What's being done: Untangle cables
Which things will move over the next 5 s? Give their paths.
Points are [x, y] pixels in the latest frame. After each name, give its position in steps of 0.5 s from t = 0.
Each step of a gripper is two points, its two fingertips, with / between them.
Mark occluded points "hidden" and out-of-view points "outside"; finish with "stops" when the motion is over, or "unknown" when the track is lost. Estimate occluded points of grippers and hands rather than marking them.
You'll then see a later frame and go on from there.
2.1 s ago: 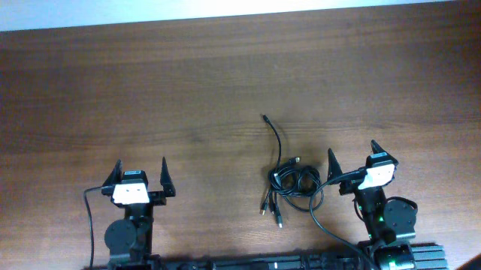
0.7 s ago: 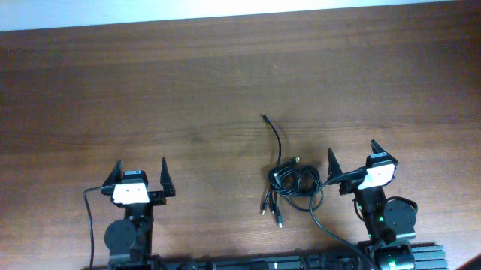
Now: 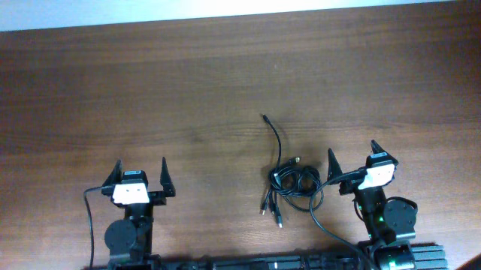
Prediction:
tangled black cable bundle: [292, 182] [292, 182] [292, 182] [292, 182] [292, 183] [292, 183] [293, 176] [293, 147] [294, 119] [305, 113] [306, 115]
robot's left gripper: [122, 161]/[163, 158] [117, 159]/[160, 157] [115, 137]/[162, 141] [195, 116]/[228, 132] [227, 142]/[255, 161] [273, 143]/[296, 169] [275, 154]/[295, 175] [285, 138]/[296, 148] [274, 96]/[274, 96] [295, 101]/[295, 101] [294, 100]/[294, 101]
robot's right gripper: [330, 149]/[369, 141] [330, 149]/[369, 141] [331, 149]/[370, 141] [331, 149]/[370, 141] [331, 149]/[370, 141] [331, 149]/[370, 141] [331, 149]/[370, 141] [331, 149]/[370, 141] [331, 149]/[370, 141] [331, 149]/[370, 141] [321, 157]/[359, 141]

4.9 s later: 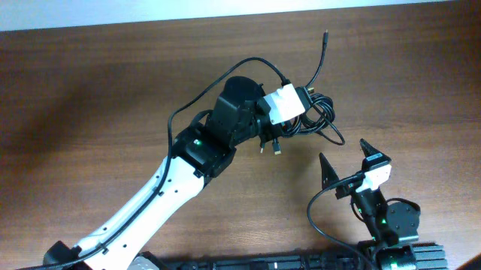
tangled black cable bundle: [307, 113] [301, 121] [299, 115] [298, 115] [310, 150] [328, 126] [340, 101] [333, 103] [320, 110] [319, 110] [309, 118]
robot's left gripper: [295, 98]/[295, 99] [291, 106]/[291, 106] [288, 105]/[288, 105] [295, 96]/[295, 96] [309, 142]/[309, 142] [286, 78]/[304, 127] [284, 108]/[315, 136] [291, 116]/[313, 105] [301, 109]/[304, 108] [299, 106]/[301, 105] [292, 107]/[294, 108]
robot's right gripper: [321, 154]/[358, 140] [329, 167]/[371, 145] [320, 162]/[356, 141] [310, 172]/[338, 141] [316, 165]/[335, 145] [335, 147]/[336, 147] [346, 126]/[346, 125] [337, 126]/[337, 126] [327, 134]/[327, 134] [316, 147]/[334, 129] [319, 147]/[343, 130]

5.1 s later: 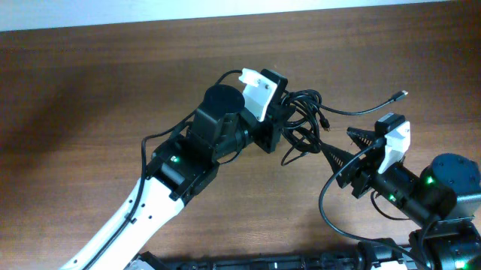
tangled black cable bundle: [307, 120] [313, 123] [317, 128] [318, 131] [317, 128] [316, 123] [312, 115] [311, 105] [311, 102] [309, 113] [331, 130]
robot's left gripper: [291, 106]/[294, 108] [296, 106]/[298, 107] [311, 115]/[312, 117] [309, 117]/[311, 119] [299, 113]/[301, 114] [292, 114]/[294, 115] [283, 110]/[284, 109] [277, 91]/[278, 90] [280, 83]/[282, 82] [293, 98]/[294, 98] [316, 115]/[318, 115]
robot's right gripper: [323, 145]/[345, 130] [314, 155]/[333, 137] [313, 156]/[336, 134] [327, 142]/[329, 141] [335, 137]/[335, 137] [345, 137]/[345, 137] [350, 133]/[350, 133] [343, 127]/[343, 127] [344, 124]/[361, 134] [333, 128]/[361, 126] [361, 131]/[394, 141]

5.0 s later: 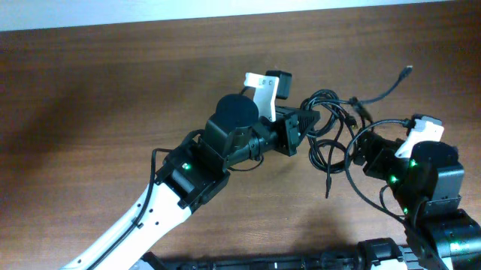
tangled black cable bundle: [331, 130] [326, 126] [327, 138] [305, 127] [289, 115] [301, 121] [291, 118] [276, 114] [279, 134] [295, 147] [302, 149]
robot's left gripper: [316, 115]/[318, 115] [310, 110]/[312, 111] [323, 127]/[324, 128] [273, 108]/[274, 109] [268, 101]/[270, 101] [285, 112]/[286, 113] [280, 108]/[281, 109] [259, 95]/[261, 96] [270, 129]/[271, 131] [293, 137]/[293, 139] [304, 137]/[305, 139]
robot's right gripper: [361, 131]/[394, 141] [349, 128]/[388, 132] [337, 136]/[376, 133] [358, 136]/[399, 144] [338, 138]/[380, 133] [325, 119]/[363, 116] [342, 126]/[382, 134] [329, 142]/[369, 129] [320, 142]/[357, 119] [316, 142]/[353, 116] [312, 146]/[346, 115]

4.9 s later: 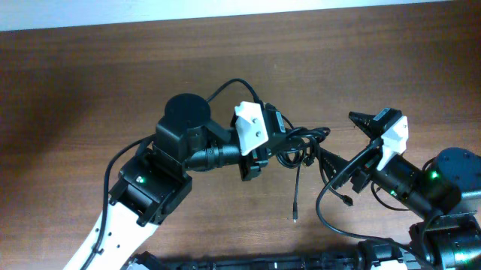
tangled black cable bundle: [301, 149] [307, 148] [309, 150] [311, 145] [308, 148] [310, 153] [312, 146] [308, 145] [305, 148] [302, 146] [302, 143]
robot's left gripper: [299, 137]/[300, 140] [306, 134]/[306, 137] [308, 131]/[309, 133] [308, 123]/[309, 126] [305, 139]/[306, 141] [305, 139]/[308, 149] [262, 90]/[286, 115] [269, 112]/[283, 127] [287, 124]/[291, 129] [279, 120]/[280, 121] [283, 115]/[284, 116]
robot's right gripper: [312, 146]/[346, 115] [312, 146]/[346, 115] [309, 149]/[341, 115] [309, 150]/[340, 116] [309, 152]/[337, 119] [321, 137]/[322, 137] [328, 130]/[328, 130] [321, 133]/[321, 133] [316, 139]/[317, 139] [316, 139]/[316, 138] [315, 142]/[318, 138]

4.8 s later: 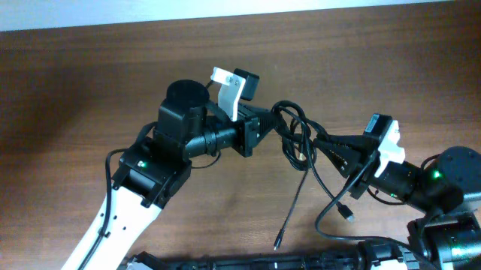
tangled black cable bundle: [299, 142] [306, 144] [307, 146] [302, 158] [300, 169] [301, 172] [299, 163] [295, 144] [295, 146] [294, 153] [294, 160]
robot's left gripper: [278, 115]/[279, 116] [294, 123]/[294, 124] [288, 116]/[299, 131] [267, 103]/[280, 116] [288, 126]/[295, 144] [284, 142]/[290, 159] [284, 146]/[288, 157] [277, 127]/[278, 127] [253, 120]/[257, 113] [229, 118]/[265, 117] [232, 98]/[262, 134]
robot's right gripper: [315, 139]/[316, 138] [314, 144]/[318, 137] [316, 141]/[316, 141] [311, 151]/[311, 151] [308, 158]/[309, 158] [309, 157]/[309, 157] [310, 155]/[310, 154] [311, 151]/[311, 151] stops

